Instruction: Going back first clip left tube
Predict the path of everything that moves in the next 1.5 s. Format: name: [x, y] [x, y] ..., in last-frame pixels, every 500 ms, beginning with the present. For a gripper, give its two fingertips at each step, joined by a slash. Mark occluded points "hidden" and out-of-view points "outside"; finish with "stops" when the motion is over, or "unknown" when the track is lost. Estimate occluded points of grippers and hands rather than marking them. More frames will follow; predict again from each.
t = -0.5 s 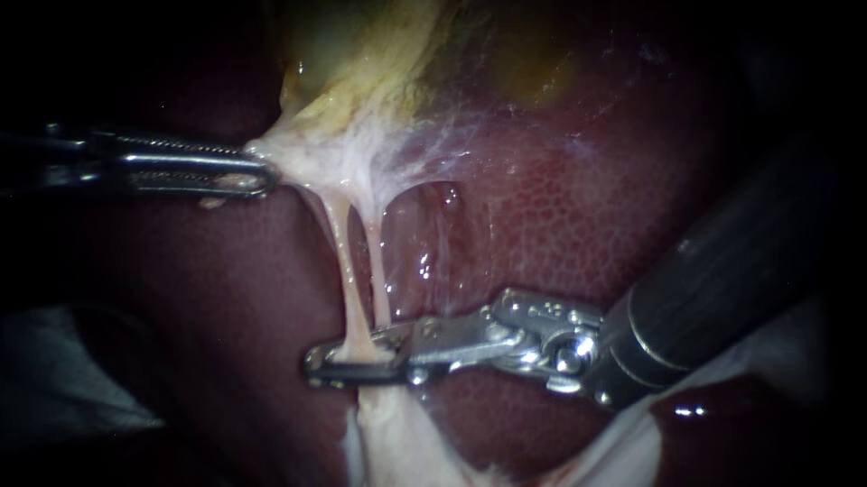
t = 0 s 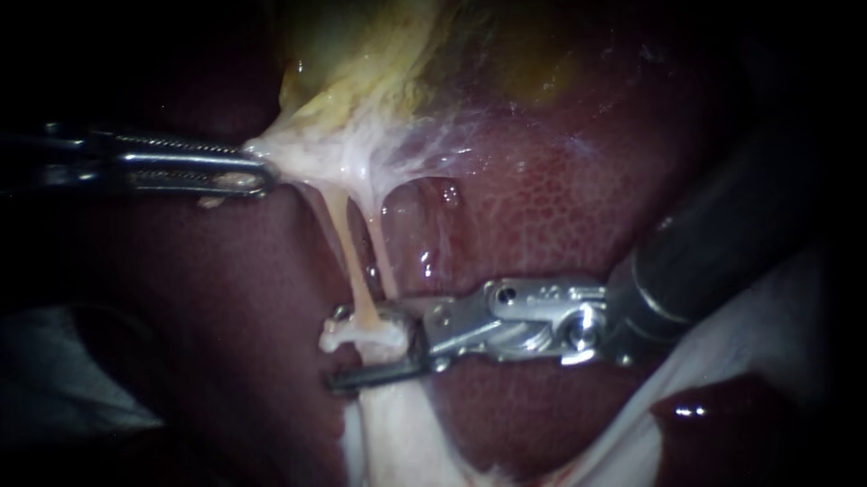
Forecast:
white surgical clip: [363, 333] [352, 334] [351, 333] [375, 351]
left gripper: [274, 168]/[268, 185] [270, 166]/[266, 184] [268, 166]/[264, 184] [319, 181]/[314, 199]
right gripper: [333, 315]/[328, 383] [417, 271]/[408, 354] [512, 237]/[513, 322] [518, 240]/[520, 325]

